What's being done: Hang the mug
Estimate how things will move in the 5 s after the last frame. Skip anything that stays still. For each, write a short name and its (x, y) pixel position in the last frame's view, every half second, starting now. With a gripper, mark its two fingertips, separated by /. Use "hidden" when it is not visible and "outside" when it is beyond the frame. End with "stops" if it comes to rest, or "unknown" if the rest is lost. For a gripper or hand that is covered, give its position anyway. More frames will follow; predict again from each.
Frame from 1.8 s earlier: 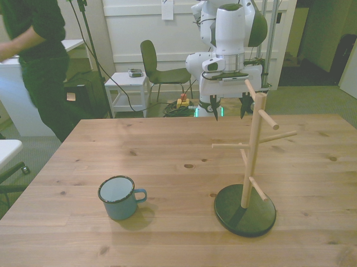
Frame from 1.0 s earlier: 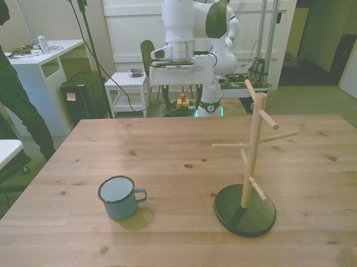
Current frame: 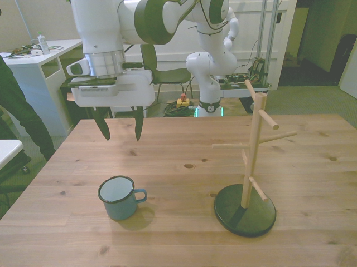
blue enamel mug: (120, 197) (120, 197) (120, 197) (120, 197) (120, 197) (124, 199) (129, 200) (130, 201) (131, 201) (130, 197) (120, 150)
gripper: (111, 137)/(138, 138) (99, 137)/(117, 142) (98, 142)/(111, 150) (104, 159)/(117, 170) (110, 174)/(124, 186) (117, 186)/(132, 200) (119, 190)/(135, 204) (121, 192)/(131, 201) (122, 192)/(125, 194) (122, 190)/(122, 190) (111, 147)/(111, 147)

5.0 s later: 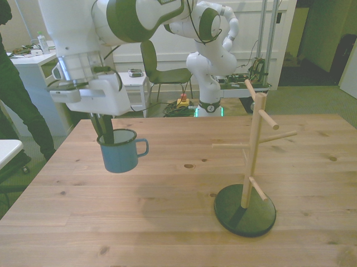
blue enamel mug: (120, 150) (134, 125) (144, 123) (154, 125) (165, 130) (173, 134) (183, 145) (208, 150) (221, 152) (233, 155) (219, 150)
gripper: (111, 147)/(111, 147) (120, 122)/(120, 122) (129, 121)/(129, 121) (137, 124)/(137, 124) (148, 127)/(148, 127) (153, 130)/(153, 130) (164, 141)/(164, 141) (188, 147)/(188, 147) (208, 151)/(208, 151) (213, 153)/(213, 153) (209, 155)/(214, 155)

